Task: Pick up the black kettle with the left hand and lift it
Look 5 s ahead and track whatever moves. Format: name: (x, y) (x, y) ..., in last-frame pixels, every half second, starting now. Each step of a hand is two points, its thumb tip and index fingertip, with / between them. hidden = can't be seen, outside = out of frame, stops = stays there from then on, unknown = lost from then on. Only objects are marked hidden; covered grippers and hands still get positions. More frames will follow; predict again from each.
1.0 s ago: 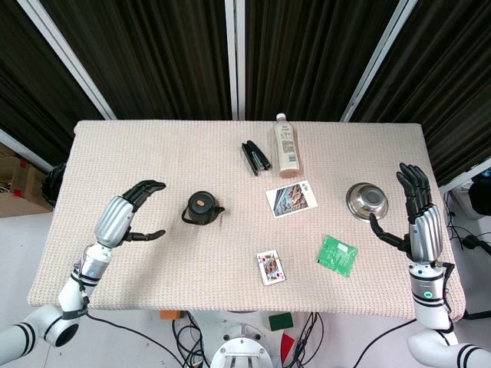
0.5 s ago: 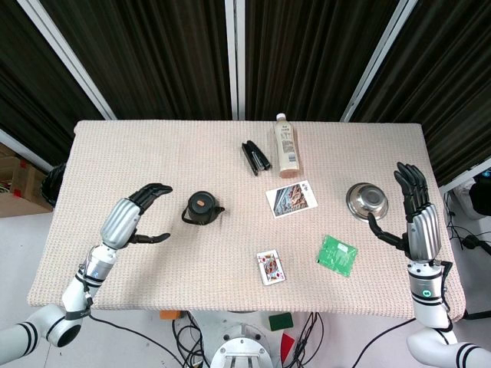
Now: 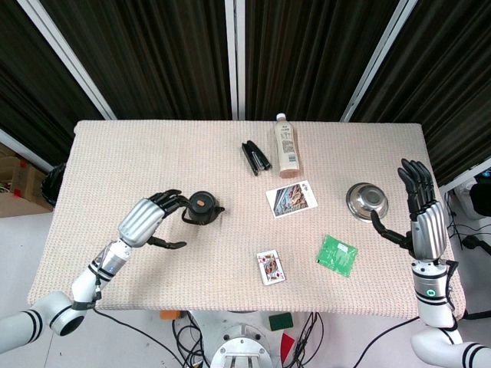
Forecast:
black kettle: (203, 209) (203, 209) (203, 209) (203, 209) (203, 210) (203, 211) (202, 212) (201, 212) (199, 212) (194, 219) (192, 230)
left robot hand: (186, 244)/(189, 203) (202, 245)/(199, 208) (208, 246)/(202, 213) (209, 248)/(204, 216) (207, 247)/(202, 218) (206, 247)/(200, 220) (203, 248)/(195, 225) (199, 246)/(189, 228) (196, 248)/(184, 232) (196, 247)/(179, 234) (202, 245)/(183, 232)
right robot hand: (373, 211)/(399, 169) (379, 207)/(405, 165) (381, 205)/(407, 164) (383, 204)/(409, 163) (385, 203)/(411, 162) (387, 203)/(412, 162) (384, 204)/(409, 163) (382, 203)/(406, 163) (383, 202)/(406, 163) (384, 202)/(407, 162) (387, 202)/(413, 162)

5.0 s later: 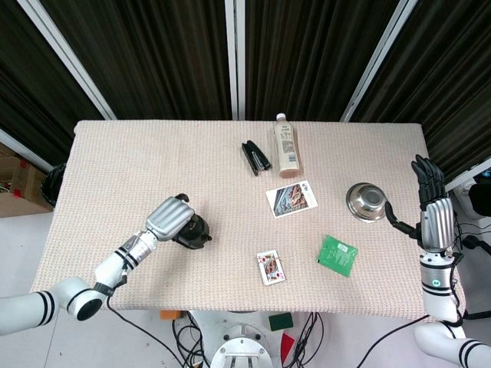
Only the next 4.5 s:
black kettle: (192, 230) (191, 231) (193, 230) (194, 225) (193, 222) (193, 220) (193, 219) (192, 214) (191, 203) (189, 198)
left robot hand: (202, 245)/(183, 232) (209, 241)/(187, 228) (217, 238)/(191, 225) (218, 235)/(193, 221) (216, 232)/(193, 218) (216, 225)/(193, 215) (213, 218)/(192, 212) (209, 211)/(190, 211) (206, 205)/(189, 207) (205, 202)/(188, 202)
right robot hand: (387, 202)/(413, 162) (392, 201)/(419, 161) (394, 200)/(421, 161) (398, 200)/(426, 160) (397, 200)/(423, 160) (394, 200)/(420, 161) (392, 201)/(417, 161) stops

